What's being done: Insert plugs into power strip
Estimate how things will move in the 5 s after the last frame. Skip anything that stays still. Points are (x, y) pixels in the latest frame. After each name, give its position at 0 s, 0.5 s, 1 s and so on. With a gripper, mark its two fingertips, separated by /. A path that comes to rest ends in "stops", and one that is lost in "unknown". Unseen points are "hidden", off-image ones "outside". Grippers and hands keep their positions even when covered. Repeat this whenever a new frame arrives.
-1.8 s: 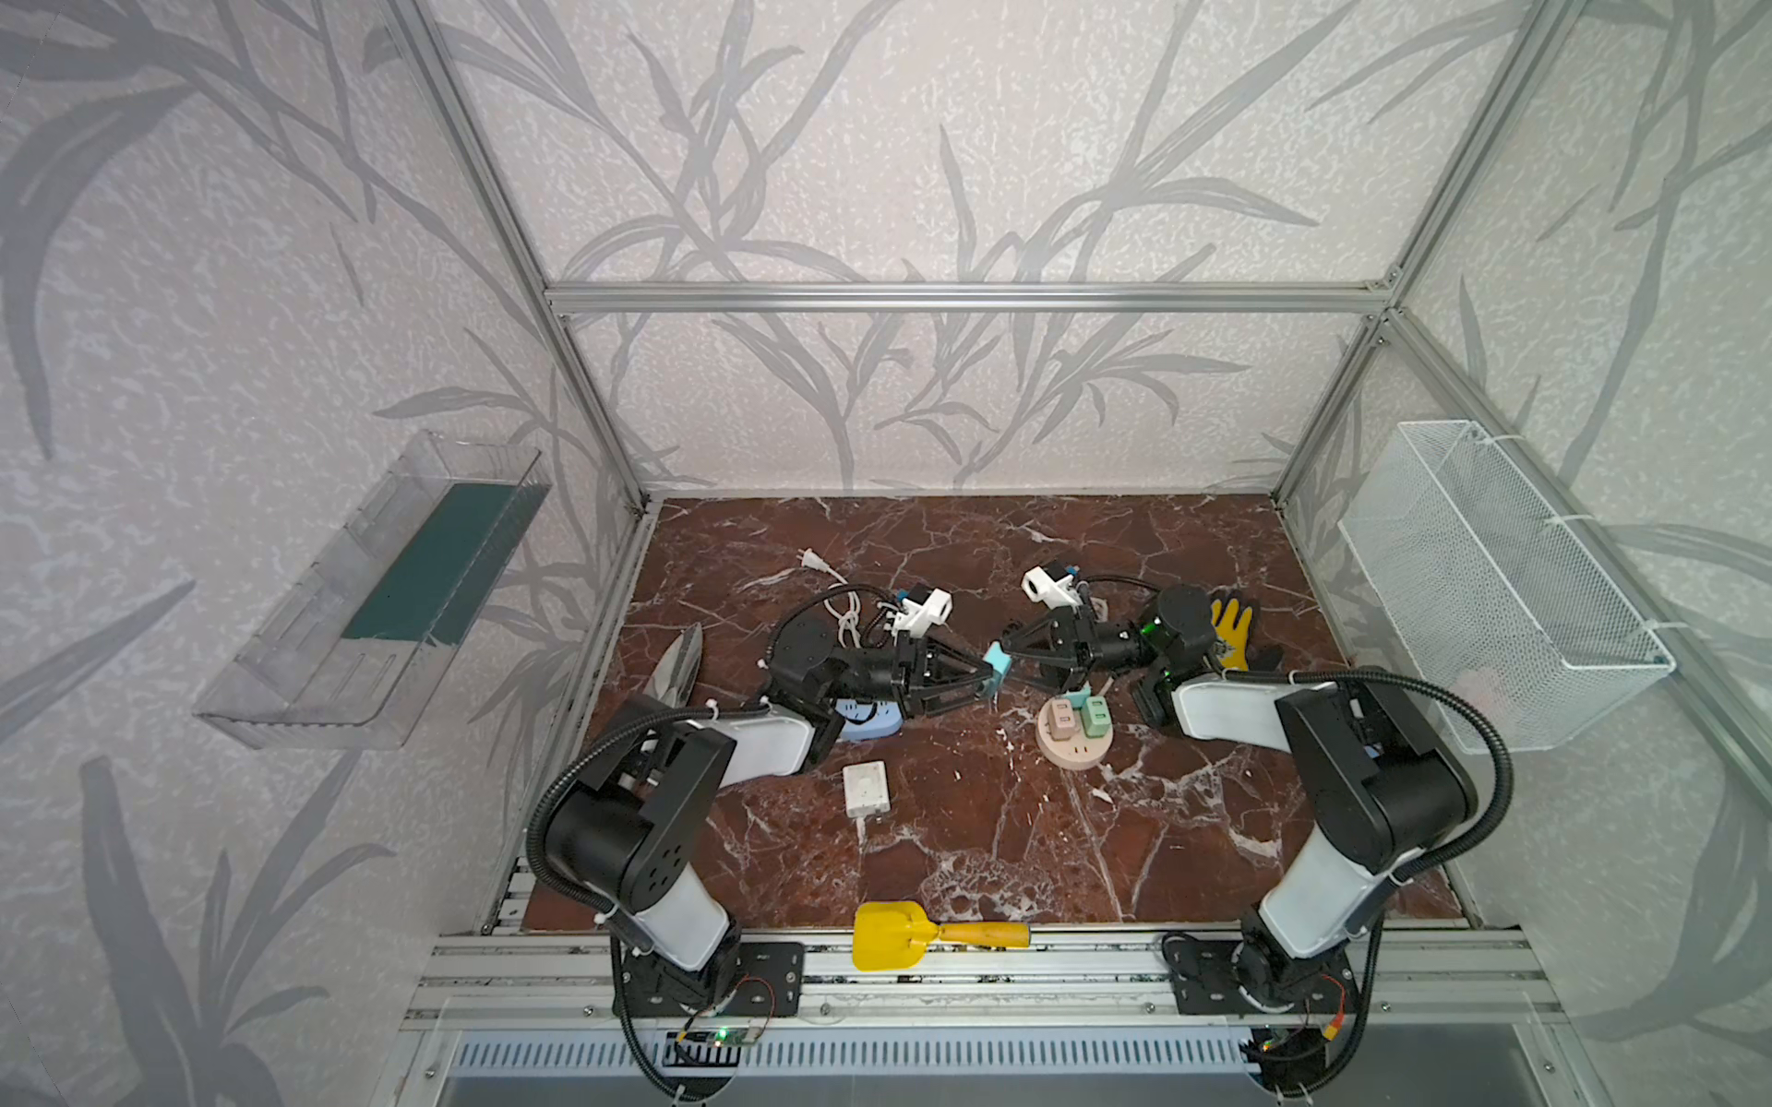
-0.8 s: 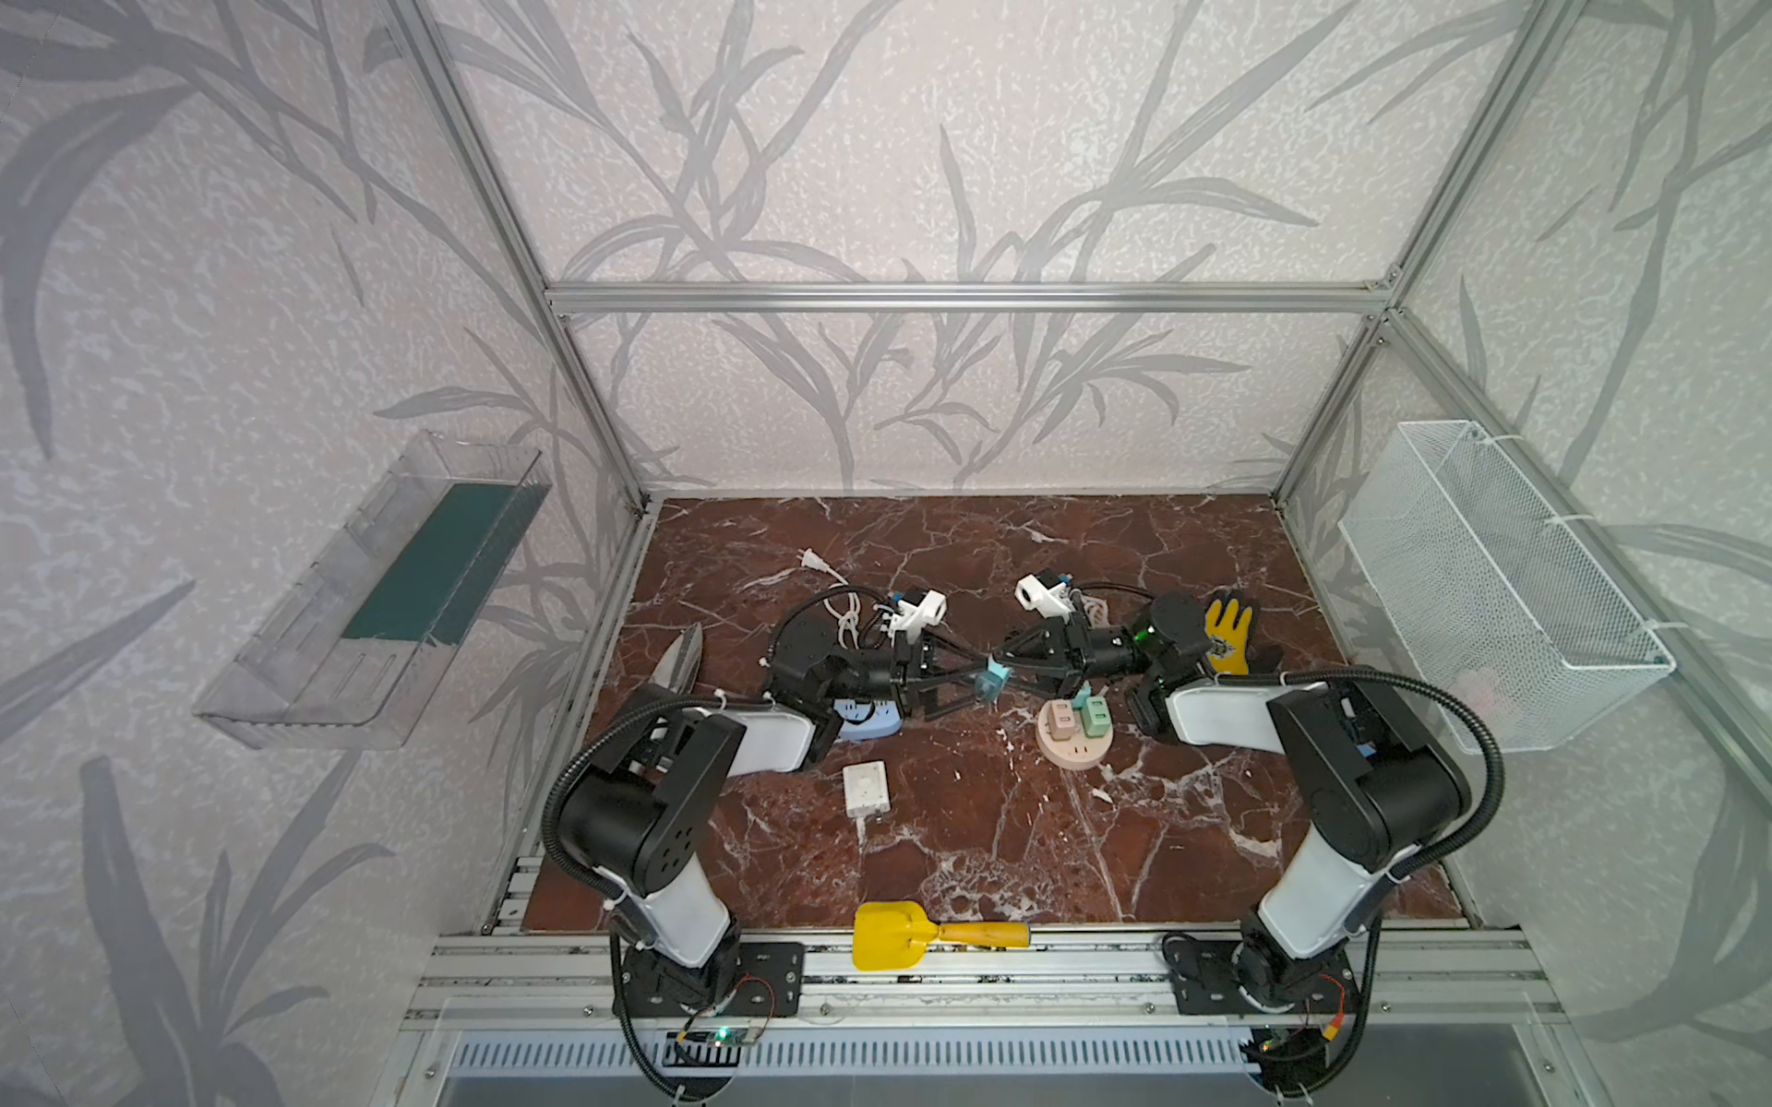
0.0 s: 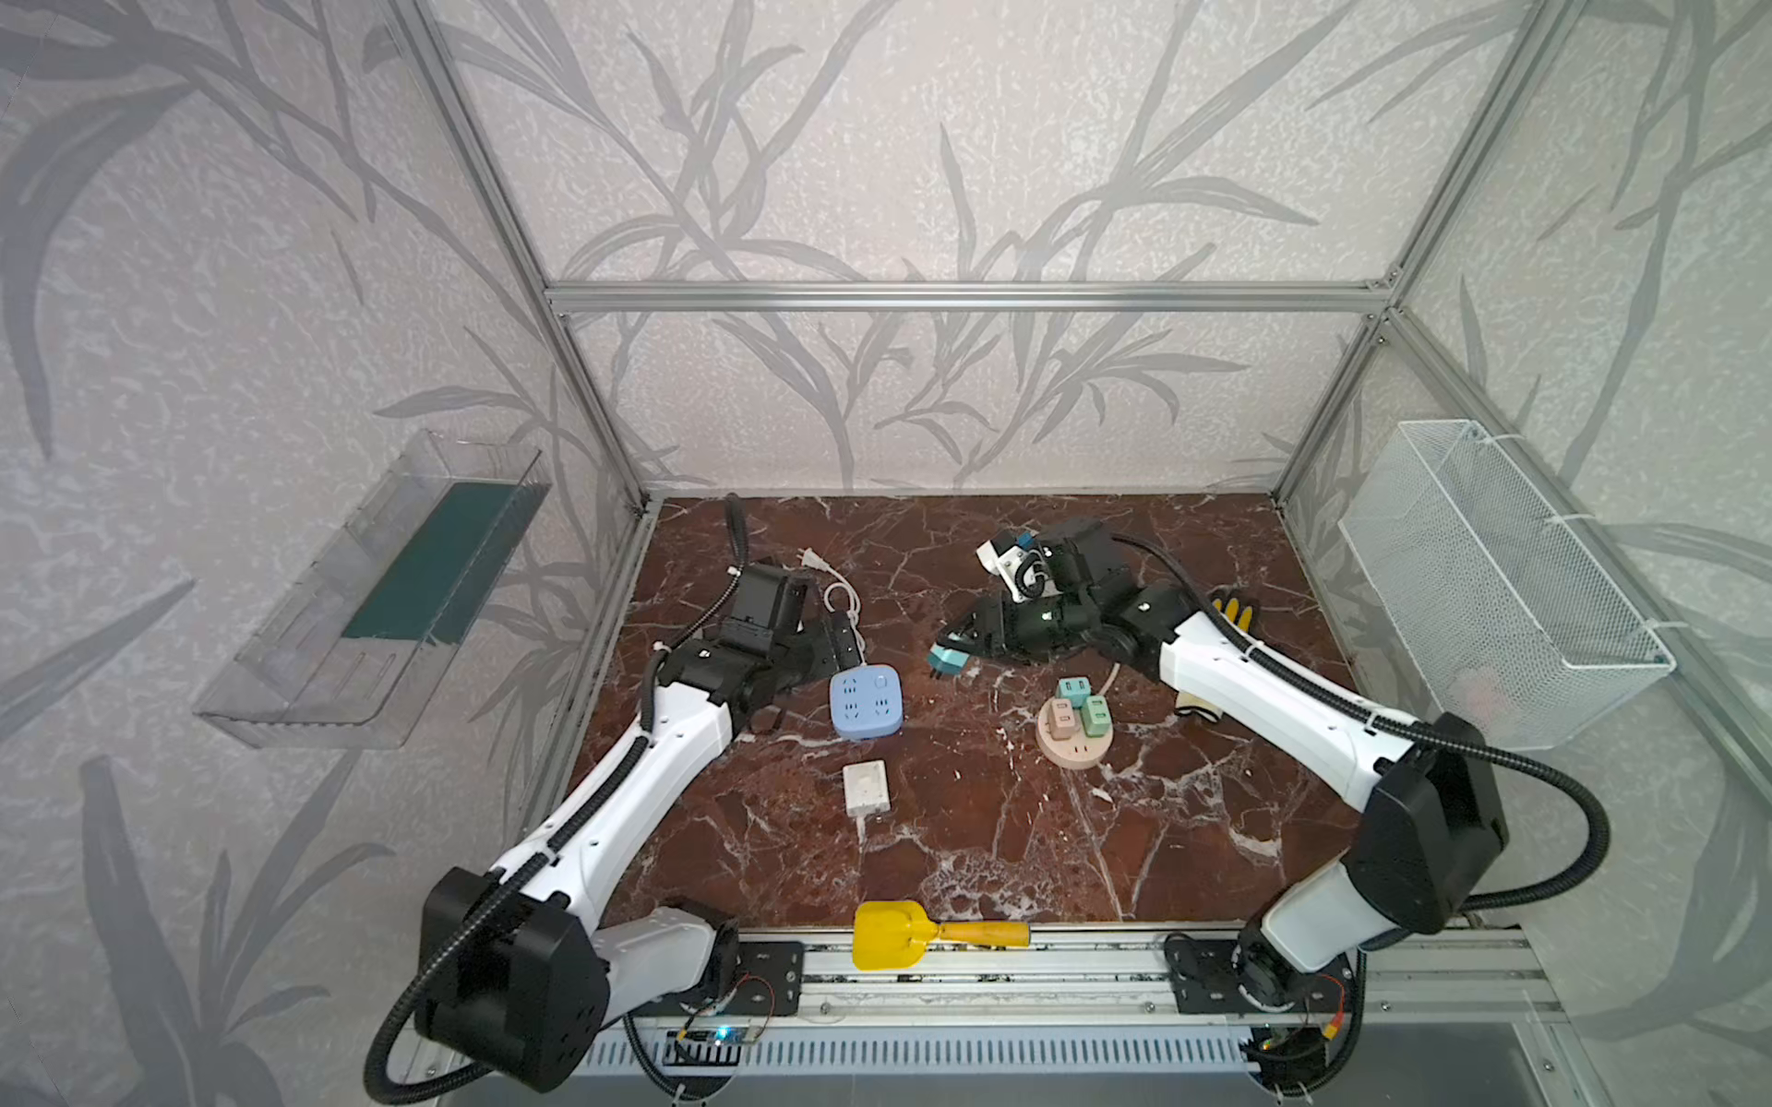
blue power strip: (867, 703) (867, 703) (892, 695) (918, 688) stops
robot's left gripper: (787, 659)/(853, 638) (798, 673)/(853, 654) (825, 693)/(870, 672) (880, 699)/(921, 681) (870, 689)/(914, 675) (814, 658)/(862, 642) (803, 684)/(851, 667) stops
robot's right gripper: (939, 638)/(958, 645) (924, 647)/(950, 647) (936, 660)/(962, 660) (942, 662)/(968, 662) (940, 642)/(966, 640) (902, 632)/(926, 623) (888, 644)/(910, 634) (893, 656)/(915, 644) stops

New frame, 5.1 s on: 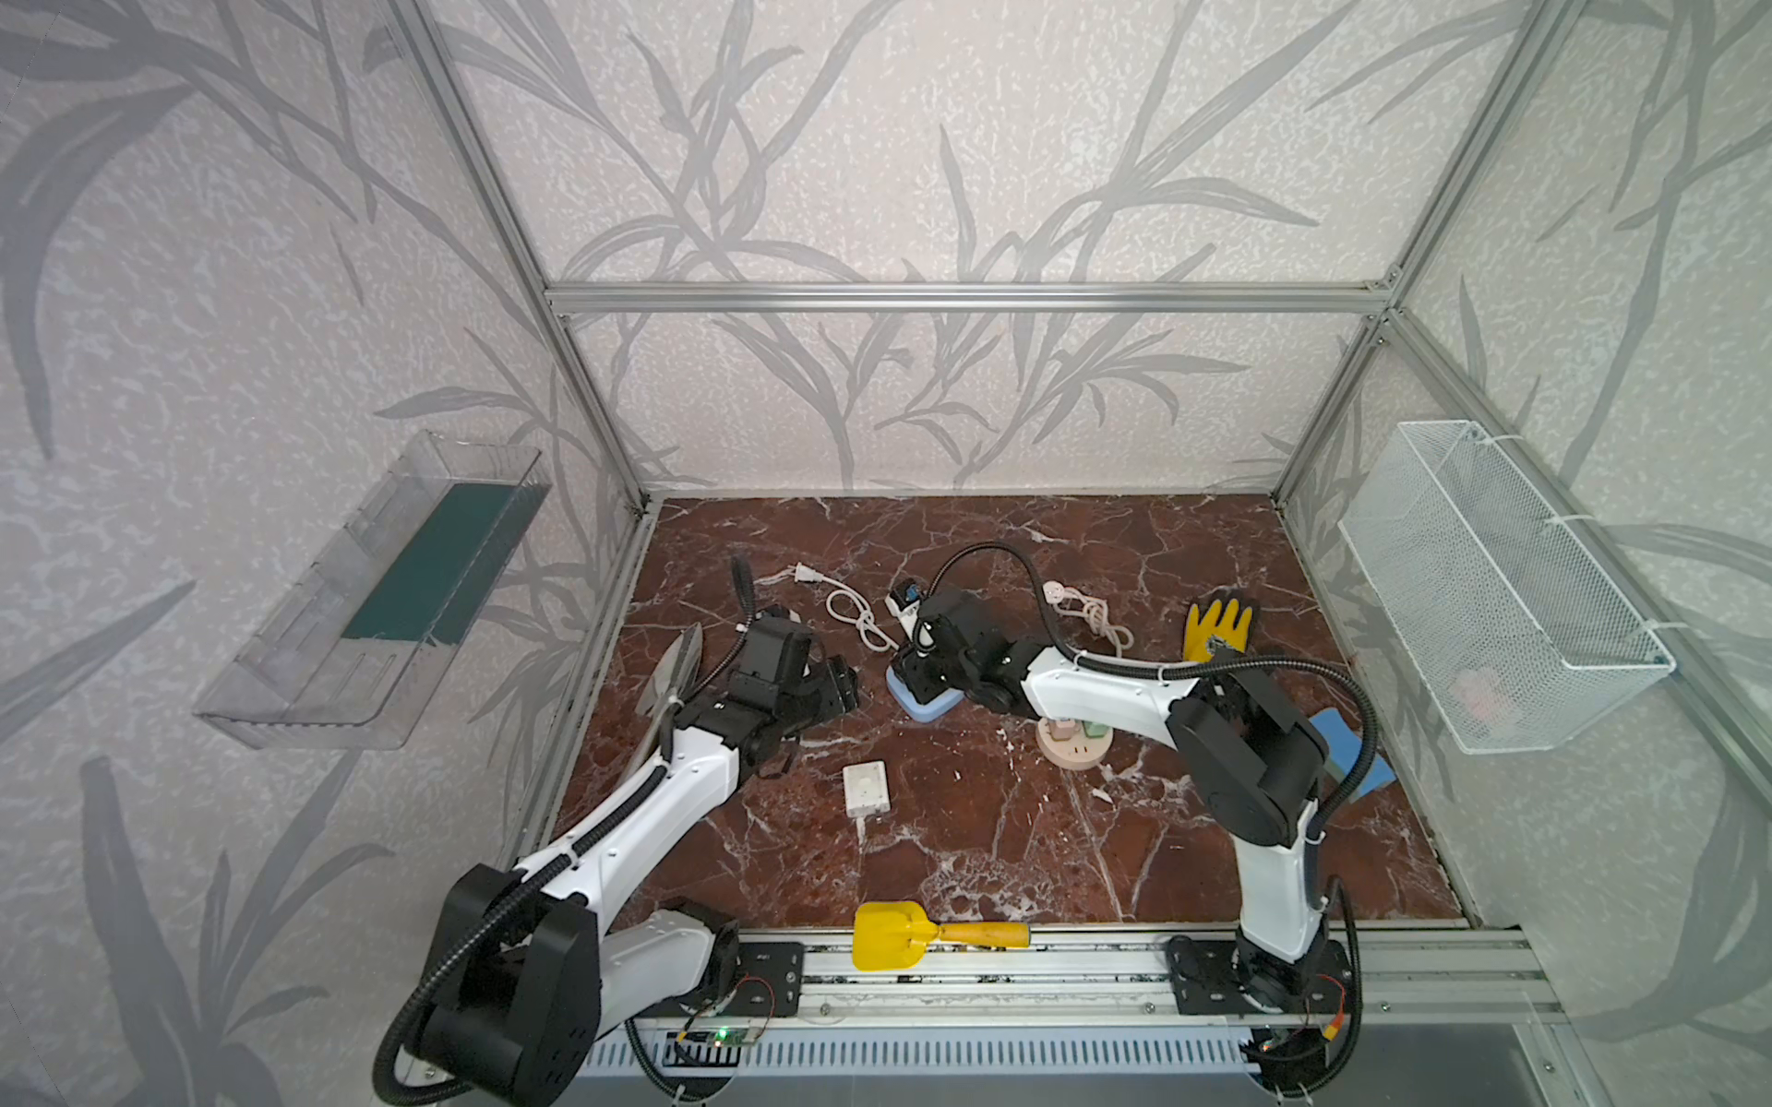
robot's left gripper: (806, 694)/(852, 676) (806, 695)/(852, 677) (807, 695)/(853, 678) (807, 699)/(853, 681) (806, 702)/(856, 682) (805, 702)/(856, 682) (805, 709)/(856, 689) (806, 720)/(856, 700) (816, 747)/(867, 732) (828, 769)/(881, 758) (837, 789)/(890, 778)
robot's right gripper: (892, 665)/(913, 651) (892, 667)/(913, 653) (890, 671)/(912, 657) (894, 685)/(916, 670) (894, 684)/(916, 669) (898, 683)/(921, 670) (907, 704)/(950, 681) (910, 677)/(956, 655) (941, 702)/(986, 682) stops

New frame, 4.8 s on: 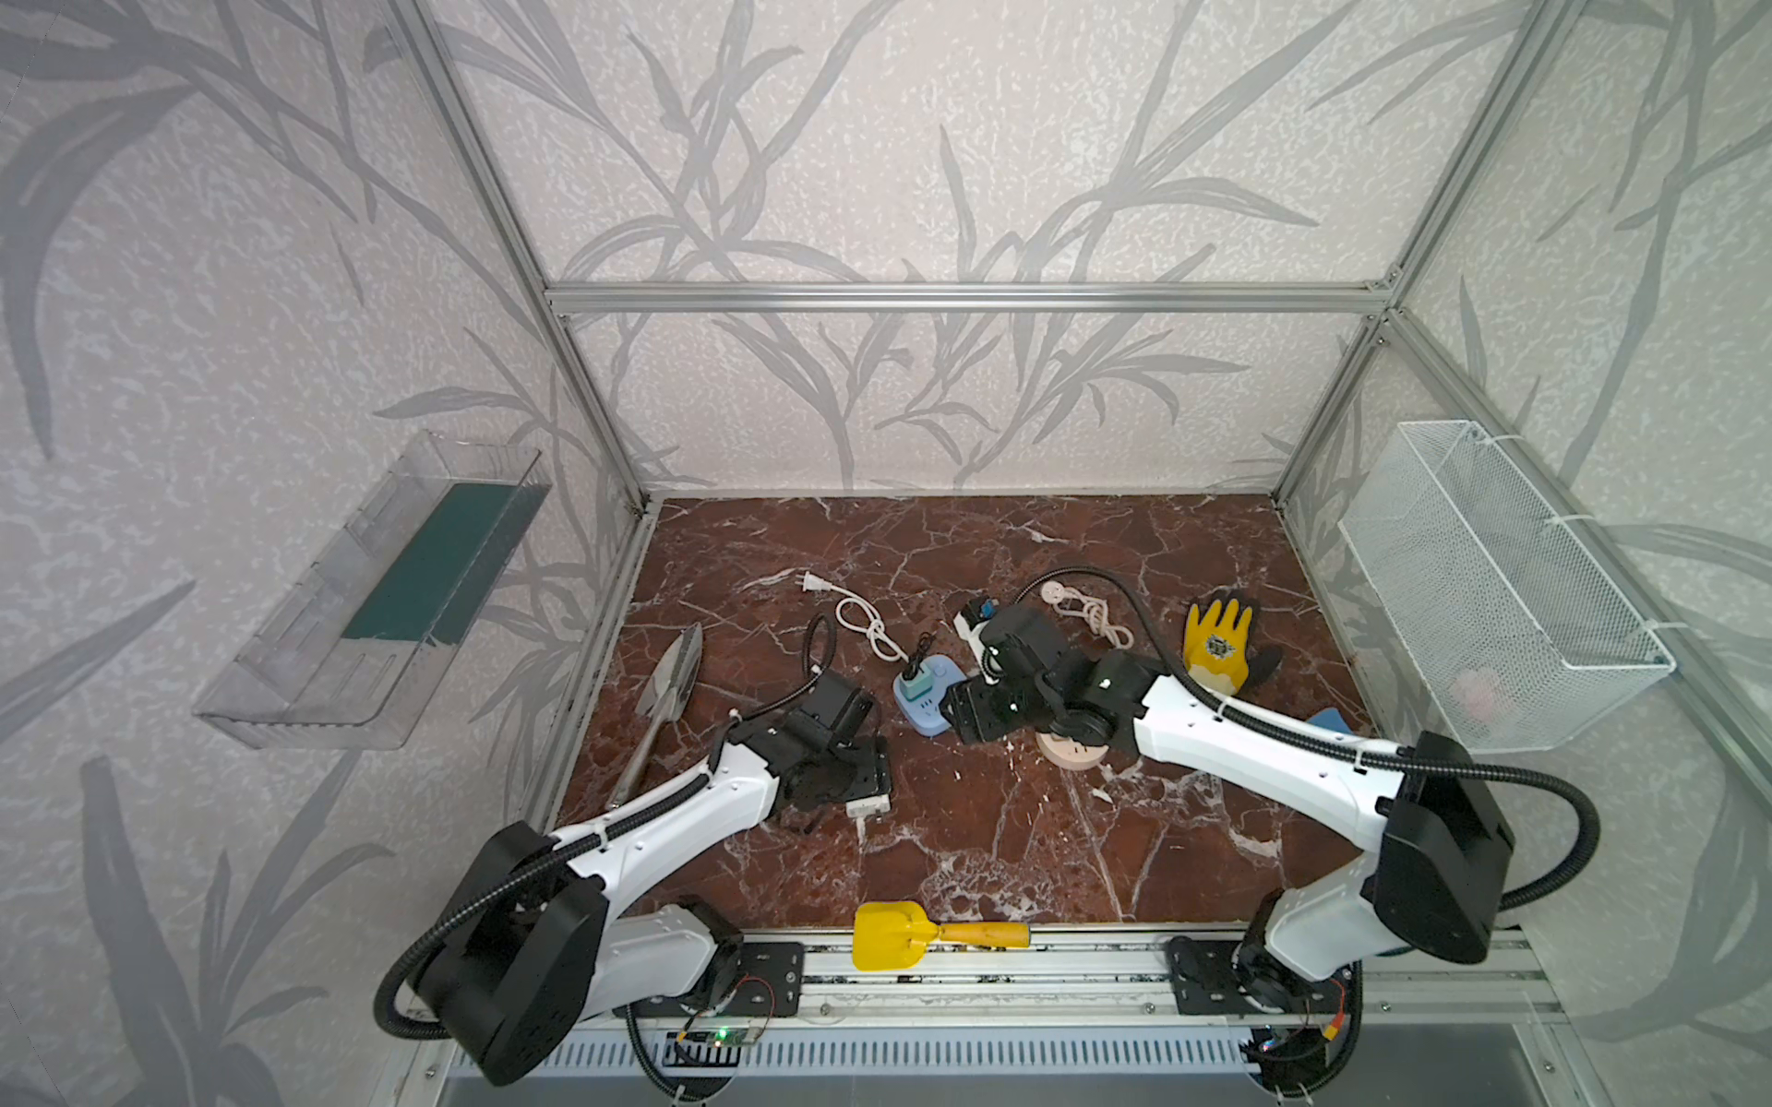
white plug adapter: (867, 789) (867, 789) (867, 789) (876, 758) (888, 717) (901, 705) (897, 723) (896, 730) hidden hidden hidden
robot's left gripper: (835, 784)/(888, 773) (843, 797)/(894, 788) (854, 790)/(891, 784) (853, 789)/(890, 785) (870, 742)/(905, 734) (891, 698)/(922, 699) (889, 717)/(921, 734) stops
robot's right gripper: (943, 707)/(987, 689) (944, 708)/(987, 691) (945, 711)/(988, 693) (947, 712)/(990, 695) (949, 709)/(991, 698) (970, 653)/(997, 664) (955, 659)/(976, 673) (927, 700)/(947, 710) (900, 719)/(918, 727) (892, 727)/(908, 733) (891, 727)/(901, 731)

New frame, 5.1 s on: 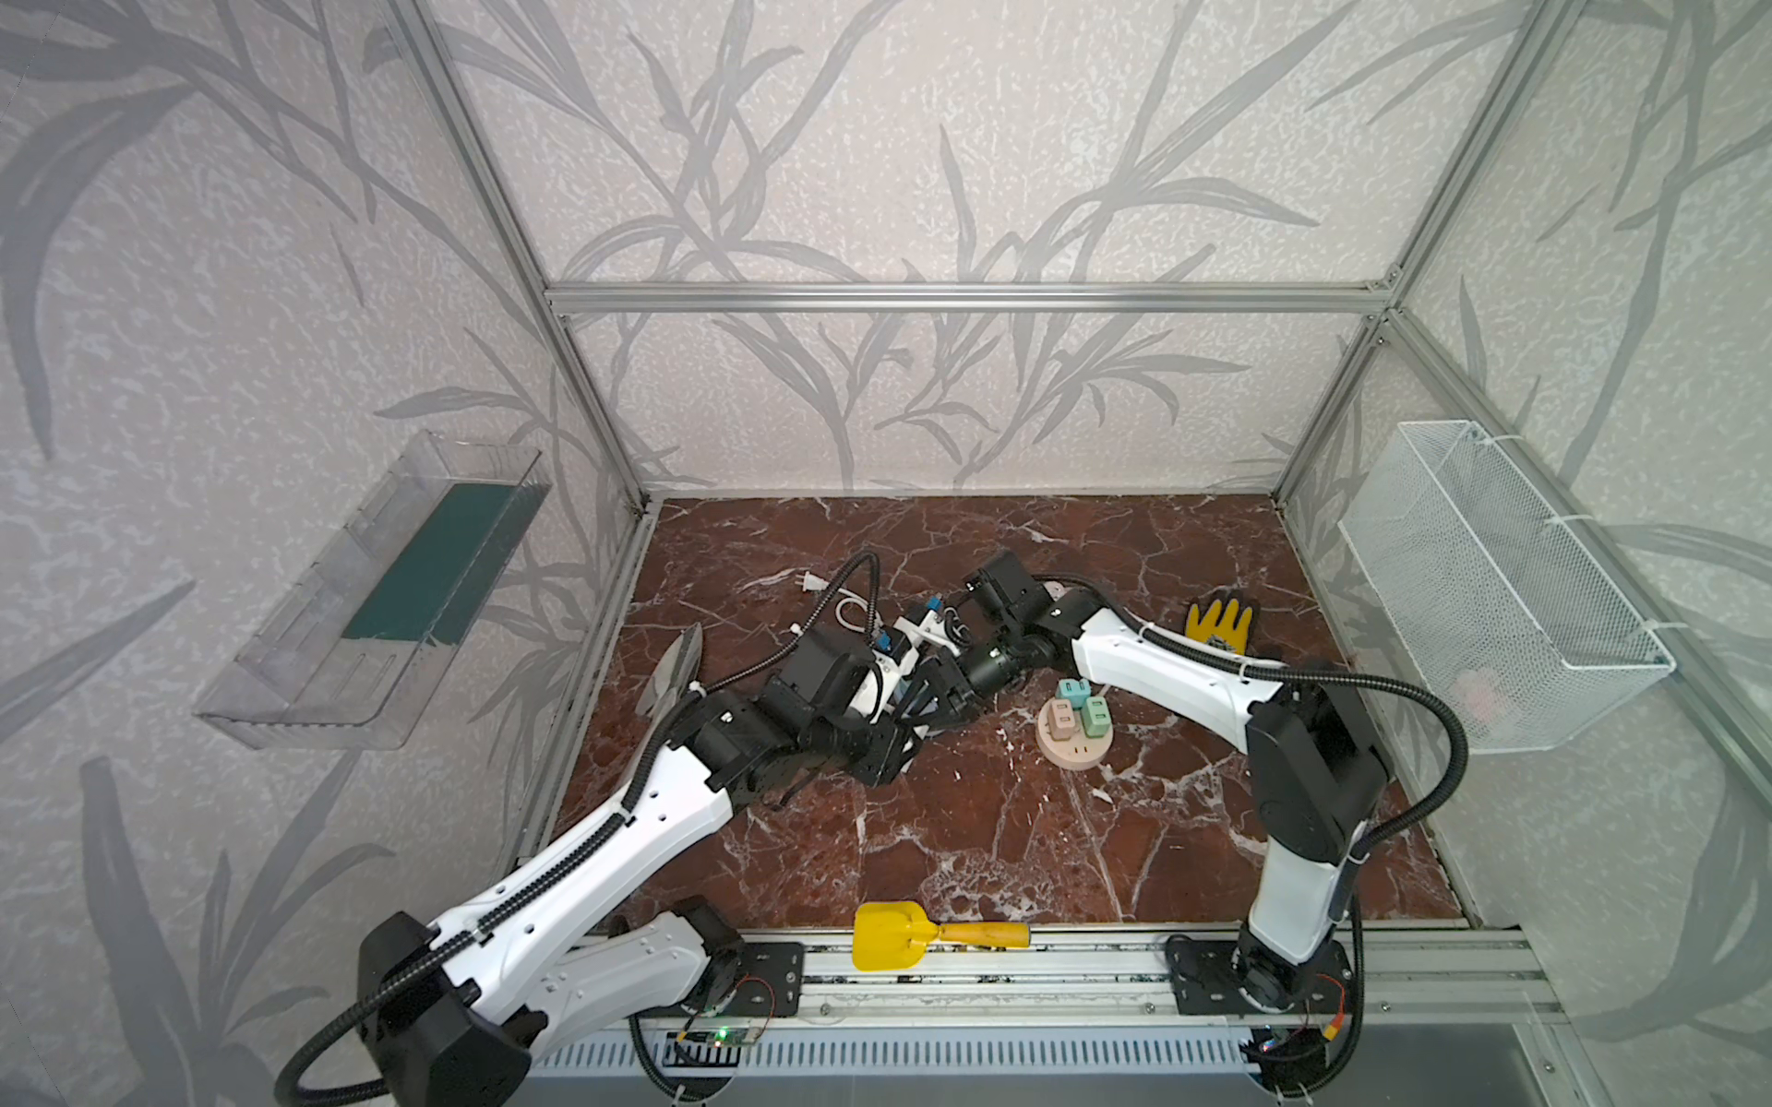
white plug adapter: hidden (897, 720) (900, 721) (913, 696) (923, 670) (925, 664) (923, 660) (922, 659) (913, 659) (894, 666) (891, 672)
robot's left gripper: (887, 727)/(920, 747) (881, 712)/(916, 723) (864, 673)/(884, 670) (879, 679)/(896, 674) (895, 679)/(910, 676) (890, 680)/(905, 677) (895, 668)/(909, 664) (903, 666)/(911, 662) (897, 672)/(905, 667) stops
robot's right gripper: (891, 726)/(900, 730) (894, 709)/(901, 716) (896, 698)/(904, 705) (912, 683)/(919, 691) (918, 653)/(922, 663) (927, 650)/(929, 660) (926, 640)/(925, 652) (924, 645)/(923, 656) (913, 647)/(912, 658) (901, 643)/(899, 655) (892, 650)/(889, 659)

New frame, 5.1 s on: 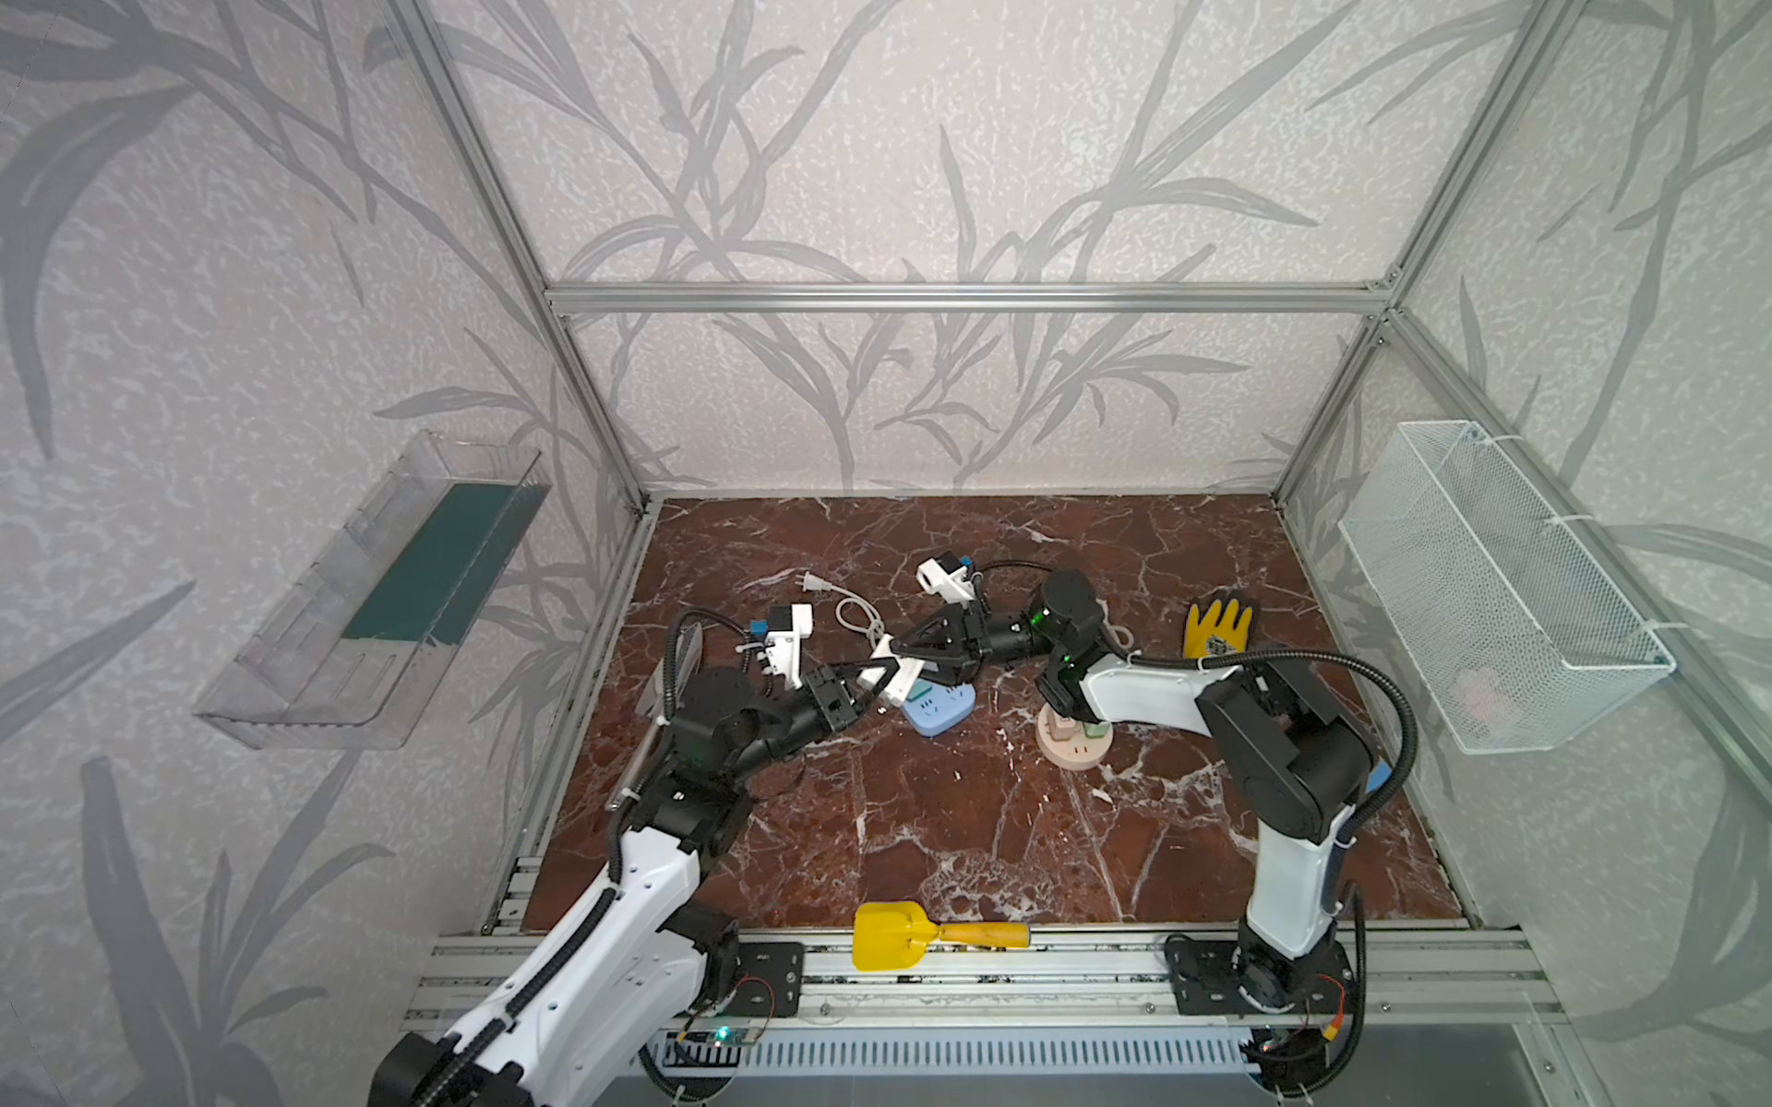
white plug adapter: (891, 673) (873, 678) (898, 668) (921, 657) (927, 656) (931, 655) (936, 648) (958, 640) (967, 642) (957, 649) (947, 654)
robot's left gripper: (890, 670)/(896, 666) (864, 679)/(877, 678) (907, 668)/(914, 667) (922, 658)/(924, 657) (927, 657)/(929, 655) (929, 659)/(930, 656) (866, 656)/(901, 642) (806, 669)/(860, 652) (805, 689)/(858, 671) stops
robot's right gripper: (890, 648)/(887, 664) (935, 625)/(942, 643) (942, 657)/(949, 666) (944, 655)/(946, 663) (942, 652)/(941, 658) (938, 655)/(938, 660) (937, 655)/(944, 658) (963, 636)/(977, 634) (962, 646)/(980, 639) (954, 658)/(971, 650) (944, 661)/(961, 653)

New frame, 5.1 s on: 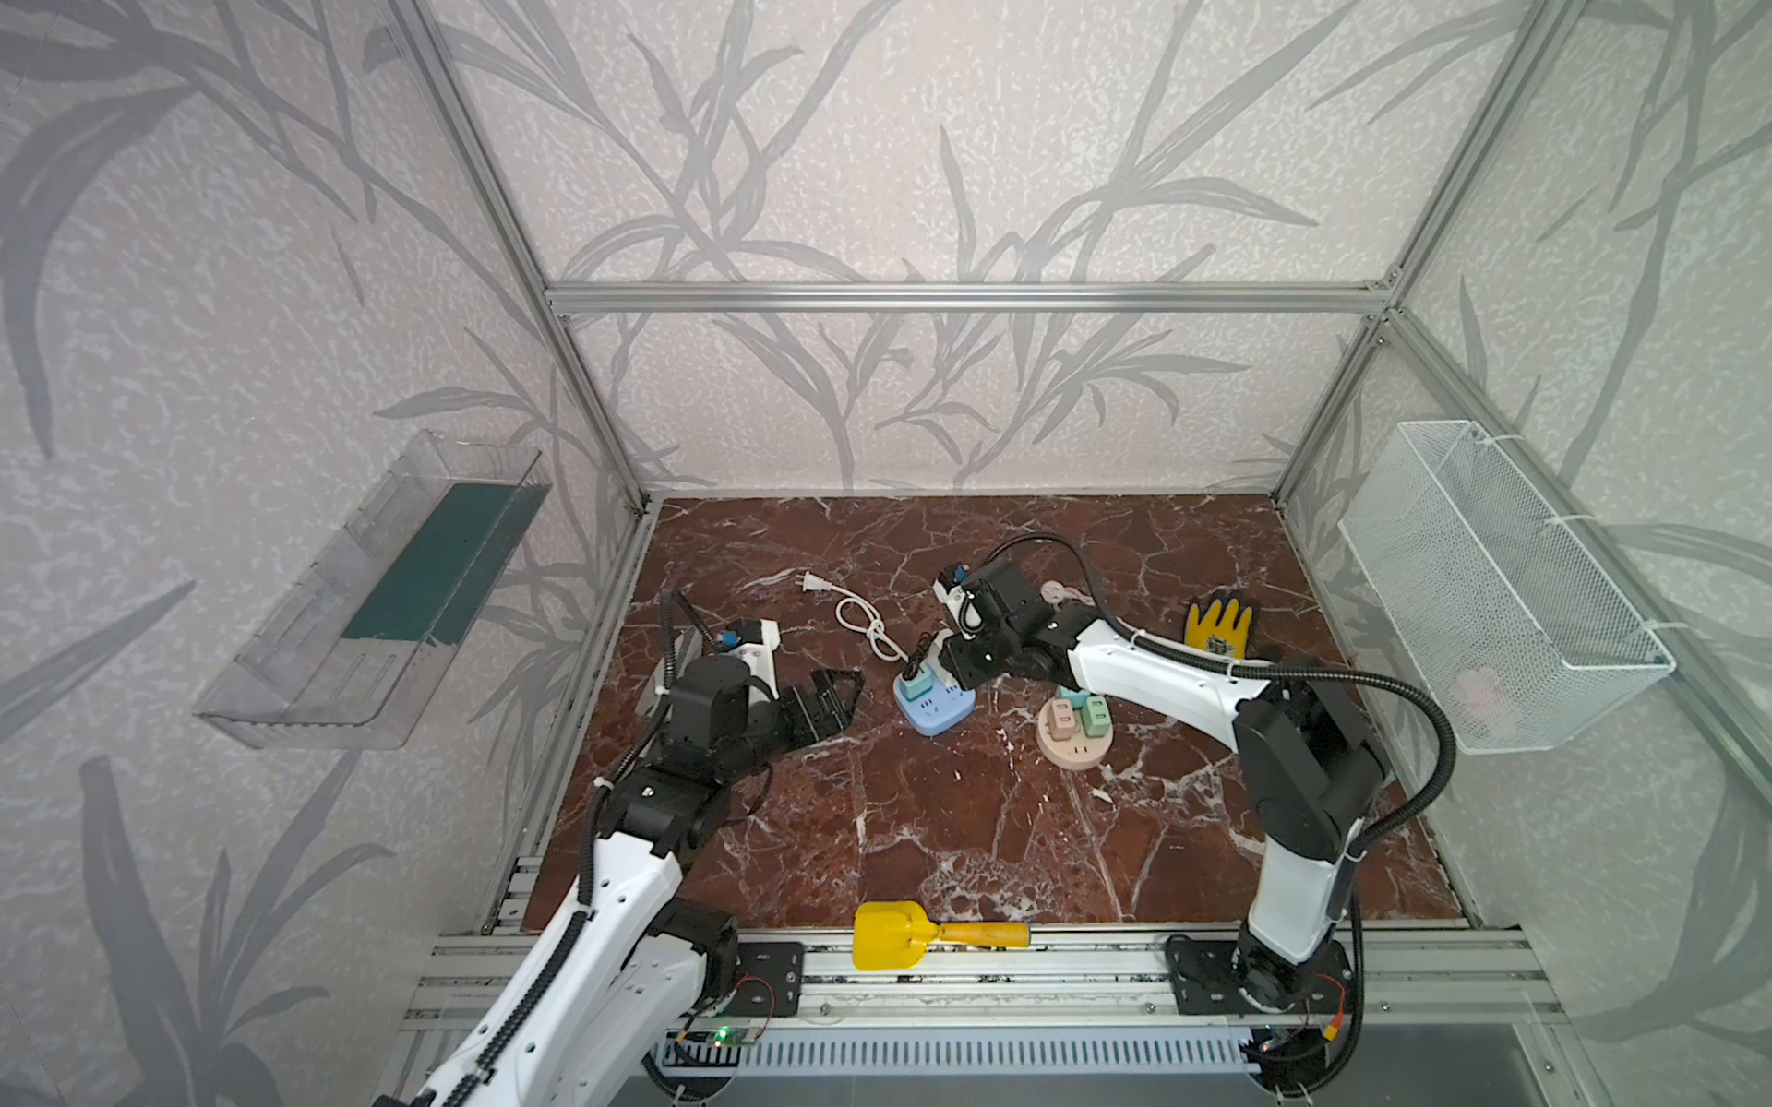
robot's right gripper: (940, 661)/(958, 652) (941, 664)/(960, 654) (940, 665)/(958, 655) (941, 666)/(960, 656) (940, 669)/(958, 658) (932, 667)/(951, 658) (944, 679)/(963, 670) (944, 693)/(964, 684) (944, 696)/(964, 689) (942, 709)/(975, 697) (937, 683)/(1004, 660)

